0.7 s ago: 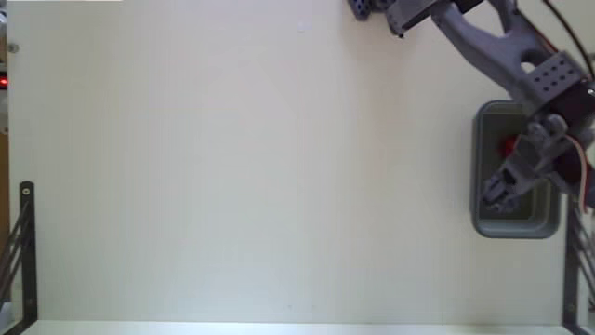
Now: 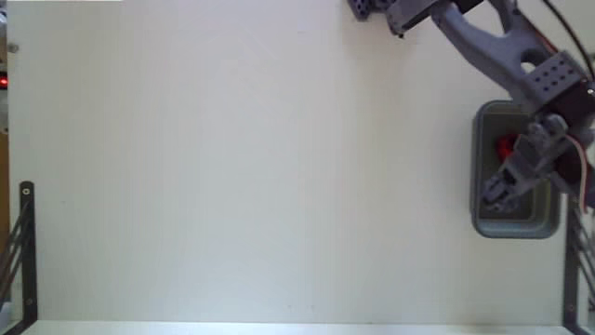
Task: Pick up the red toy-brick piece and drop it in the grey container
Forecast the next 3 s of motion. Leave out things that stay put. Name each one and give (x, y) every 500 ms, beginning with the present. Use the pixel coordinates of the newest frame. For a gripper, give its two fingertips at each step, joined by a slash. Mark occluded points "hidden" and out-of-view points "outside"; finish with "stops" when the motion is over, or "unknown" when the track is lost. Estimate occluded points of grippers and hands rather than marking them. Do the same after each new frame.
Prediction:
gripper: (560, 183)/(504, 112) (553, 185)/(499, 113) (520, 186)/(476, 110) (478, 179)/(449, 100) (441, 164)/(426, 85) (416, 150)/(411, 73) (407, 144)/(407, 69)

